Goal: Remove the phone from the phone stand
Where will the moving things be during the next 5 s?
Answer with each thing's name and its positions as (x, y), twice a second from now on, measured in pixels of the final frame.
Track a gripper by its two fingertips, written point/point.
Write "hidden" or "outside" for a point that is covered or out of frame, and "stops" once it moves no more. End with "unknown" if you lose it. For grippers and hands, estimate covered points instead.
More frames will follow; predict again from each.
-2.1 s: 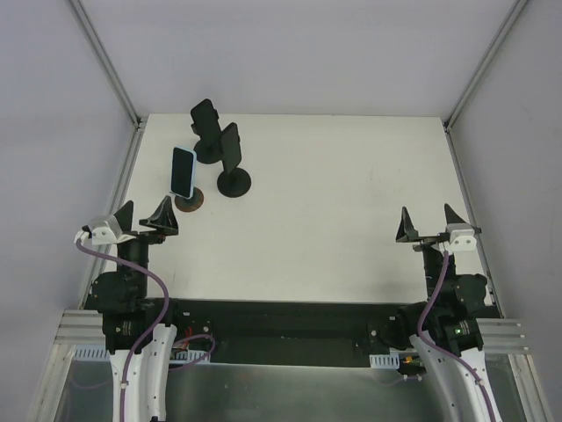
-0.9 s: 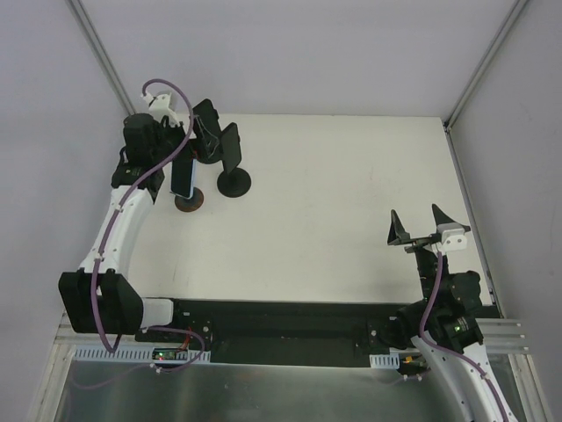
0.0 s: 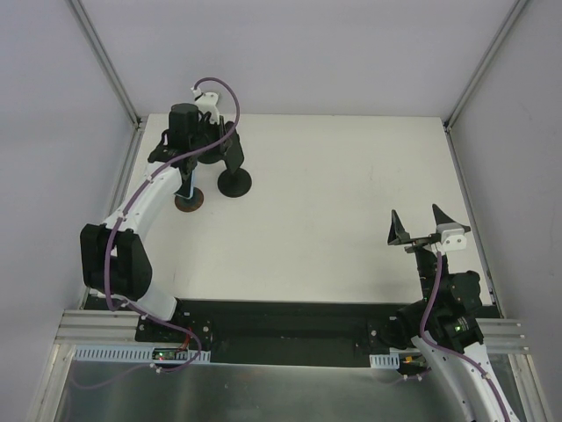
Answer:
black phone: (234, 148) (258, 168) hidden hidden hidden (292, 187) (292, 187) (292, 187) (290, 187) (288, 186) (297, 201)
black phone stand with round base: (234, 172) (257, 192) (277, 206) (284, 210) (283, 210) (283, 210) (283, 210) (283, 210) (283, 210) (283, 210) (286, 225)
robot's left gripper: (229, 140)/(232, 141) (252, 161)/(255, 161) (286, 182)/(290, 182) (288, 183)/(292, 184) (277, 175)/(304, 178) (235, 154)/(270, 155) (215, 184)/(248, 196) (215, 188)/(247, 205) (209, 188)/(242, 202) (212, 189)/(244, 204) (238, 198)/(264, 219)
robot's right gripper: (394, 209)/(433, 205) (393, 210)/(432, 205) (391, 211)/(429, 205) (390, 212)/(428, 206) (388, 213)/(425, 206) (383, 203)/(420, 193) (344, 194)/(374, 189) (301, 169)/(334, 163) (274, 175)/(307, 166) (285, 180)/(295, 176) (298, 195)/(301, 194)

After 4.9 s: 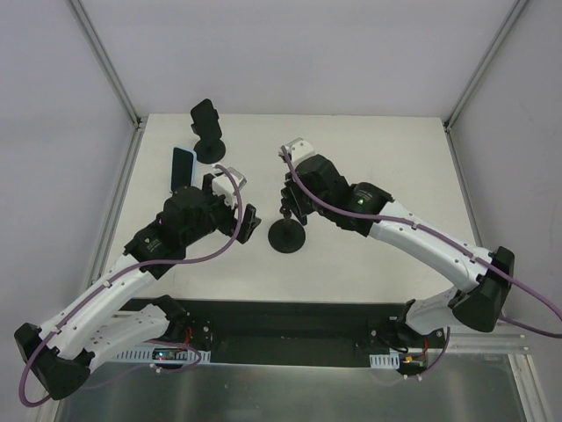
black phone: (297, 200) (297, 204) (298, 207) (298, 207) (296, 207) (295, 207) (293, 207) (292, 207) stops
black phone stand with round base: (286, 224) (286, 228) (286, 231) (286, 230) (285, 231) (284, 231) (283, 231) stops
robot's left gripper: (235, 198)/(261, 219) (269, 206)/(289, 225) (285, 211)/(292, 219) (289, 212)/(294, 218) (288, 214)/(294, 221) (289, 214)/(293, 220) (288, 215)/(293, 220) (287, 216)/(292, 221) (276, 219)/(287, 230) (276, 222)/(287, 233) (284, 220)/(286, 221)
robot's right gripper: (297, 194)/(300, 192) (298, 203)/(301, 201) (295, 204)/(298, 201) (297, 203)/(299, 201) (295, 204)/(298, 202) (295, 204)/(297, 202) (278, 206)/(299, 189) (276, 201)/(290, 189) (280, 197)/(283, 195) stops

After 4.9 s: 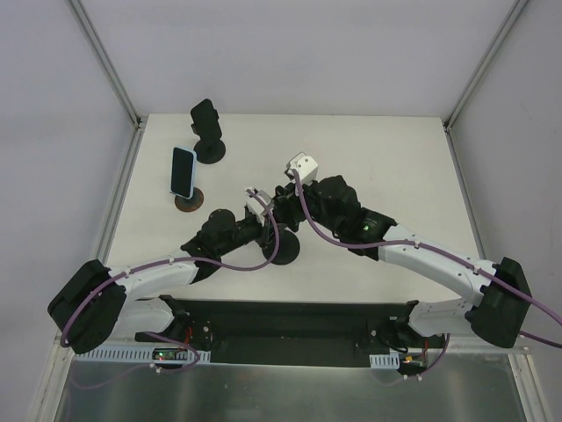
black phone: (289, 209) (289, 209) (285, 209) (284, 209) (291, 205) (297, 201) (329, 194) (350, 203) (350, 214) (343, 219) (328, 222)
black phone stand with round base: (281, 235) (282, 236) (275, 238) (271, 240) (266, 237) (264, 237) (253, 226) (254, 228) (254, 228) (255, 227) (260, 230)
robot's left gripper: (284, 220)/(286, 221) (279, 217)/(282, 219) (271, 218)/(274, 220) (270, 220)/(273, 222) (266, 217)/(270, 219) (264, 216)/(267, 218) (244, 203)/(248, 204) (250, 207)/(254, 208) (252, 207)/(256, 209) (238, 207)/(265, 220) (263, 212)/(288, 238)
robot's right gripper: (280, 197)/(282, 195) (281, 199)/(284, 196) (290, 213)/(292, 211) (293, 213)/(295, 211) (299, 211)/(302, 209) (307, 208)/(310, 206) (334, 200)/(337, 198) (358, 210)/(362, 209) (353, 219)/(356, 218) (346, 223)/(349, 222) (335, 229)/(338, 228)

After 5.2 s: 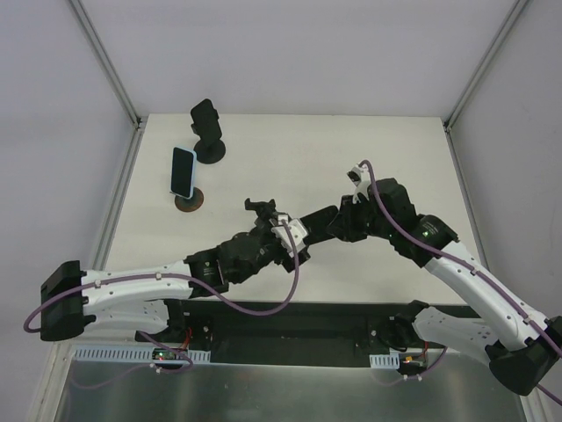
black phone: (321, 224) (318, 216) (322, 213) (326, 217) (320, 225) (317, 226) (321, 229) (322, 231) (341, 231) (374, 230) (399, 232)
robot's left gripper: (286, 213)/(308, 243) (302, 209)/(324, 237) (309, 207)/(322, 220) (320, 217)/(322, 219) (312, 220)/(314, 221) (315, 235)/(317, 236) (321, 238)/(323, 239) (322, 239)/(323, 240) (306, 228)/(326, 242) (222, 182)/(253, 195) (199, 207)/(230, 219)
robot's right gripper: (329, 228)/(332, 227) (325, 222)/(327, 222) (330, 219)/(333, 219) (330, 209)/(345, 213) (340, 203)/(367, 201) (323, 211)/(348, 199) (312, 212)/(337, 202) (308, 217)/(328, 209) (323, 220)/(346, 214) (365, 210)/(390, 210) (384, 220)/(408, 215)

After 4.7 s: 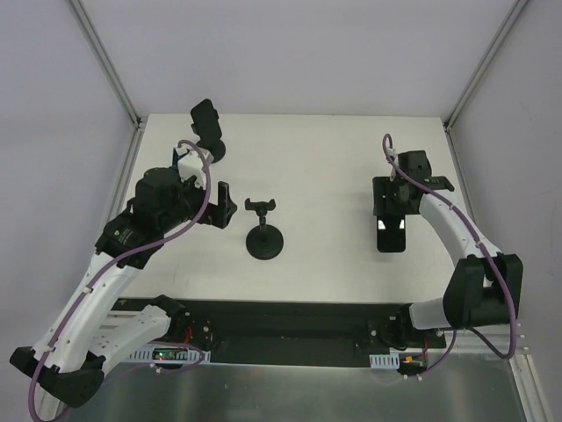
black phone: (391, 229) (406, 236) (414, 237) (416, 237) (416, 236) (416, 236) (416, 236) hidden hidden (416, 236) (416, 236)
black phone stand with round base: (263, 231) (263, 231) (263, 231) (263, 231) (263, 231) (263, 231) (263, 231) (263, 231) (264, 227) (317, 188) (380, 160)
robot's left gripper: (206, 194)/(237, 205) (191, 207)/(223, 218) (182, 204)/(216, 214) (181, 205)/(216, 214) (181, 204)/(215, 212) (173, 204)/(208, 211) stops
robot's right gripper: (377, 213)/(402, 211) (391, 224)/(413, 219) (399, 227)/(422, 225) (403, 225)/(426, 225) (403, 217)/(431, 219) (324, 190)/(348, 173) (268, 209)/(279, 181) (252, 219)/(260, 192) (256, 209)/(259, 200) (312, 164)/(318, 158) (391, 129)/(400, 128)

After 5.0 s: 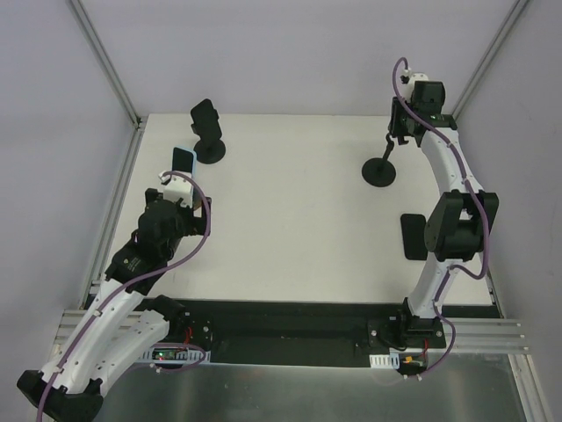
phone in light blue case: (183, 172) (183, 172) (183, 172) (183, 172) (183, 172) (183, 172) (183, 172) (183, 172) (175, 166) (194, 178) (231, 199)
robot's left gripper: (171, 204)/(206, 209) (170, 204)/(205, 209) (168, 203)/(203, 207) (161, 183)/(192, 179) (167, 167)/(194, 170) (172, 162)/(197, 168) (176, 161)/(198, 167) (178, 162)/(199, 168) (167, 158)/(189, 160) (176, 163)/(198, 157) (225, 196)/(243, 188)
robot's right gripper: (393, 128)/(401, 127) (384, 128)/(412, 130) (393, 136)/(426, 138) (343, 214)/(365, 206) (316, 233)/(334, 220) (309, 239)/(327, 226) (309, 239)/(327, 227) (309, 240)/(327, 227) (308, 241)/(325, 228) (305, 239)/(321, 223) (278, 237)/(294, 218)

